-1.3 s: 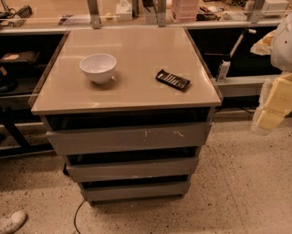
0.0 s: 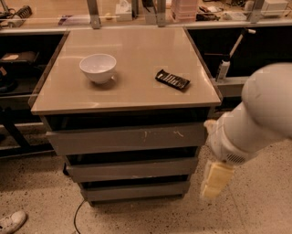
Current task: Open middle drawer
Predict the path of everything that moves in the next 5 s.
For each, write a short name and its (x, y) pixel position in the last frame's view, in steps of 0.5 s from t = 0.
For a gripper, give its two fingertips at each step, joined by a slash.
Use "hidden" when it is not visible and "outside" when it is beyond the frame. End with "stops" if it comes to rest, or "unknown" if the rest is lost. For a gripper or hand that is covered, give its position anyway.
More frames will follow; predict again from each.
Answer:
robot gripper: (206, 124)/(207, 197) (196, 143)/(197, 212) (184, 156)/(182, 220) (171, 163)/(165, 220) (163, 162)/(155, 214) (157, 162)/(147, 210) (156, 162)/(145, 205) (156, 160)/(145, 199) (157, 160)/(146, 196) stops

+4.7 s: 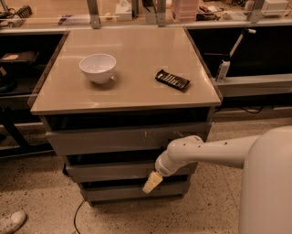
gray wooden drawer: (130, 145) (130, 147) (131, 154) (131, 159) (131, 165) (132, 169) (132, 171) (132, 174) (132, 176) (132, 179) (132, 184)
robot gripper: (157, 158)/(146, 191) (157, 161)/(145, 195) (158, 168)/(146, 202) (163, 176)/(150, 213) (166, 182)/(154, 221) (168, 188)/(155, 228) (165, 191)/(153, 232) (166, 193)/(154, 232) (167, 196)/(156, 232) (169, 198)/(158, 232) (172, 203)/(164, 232)

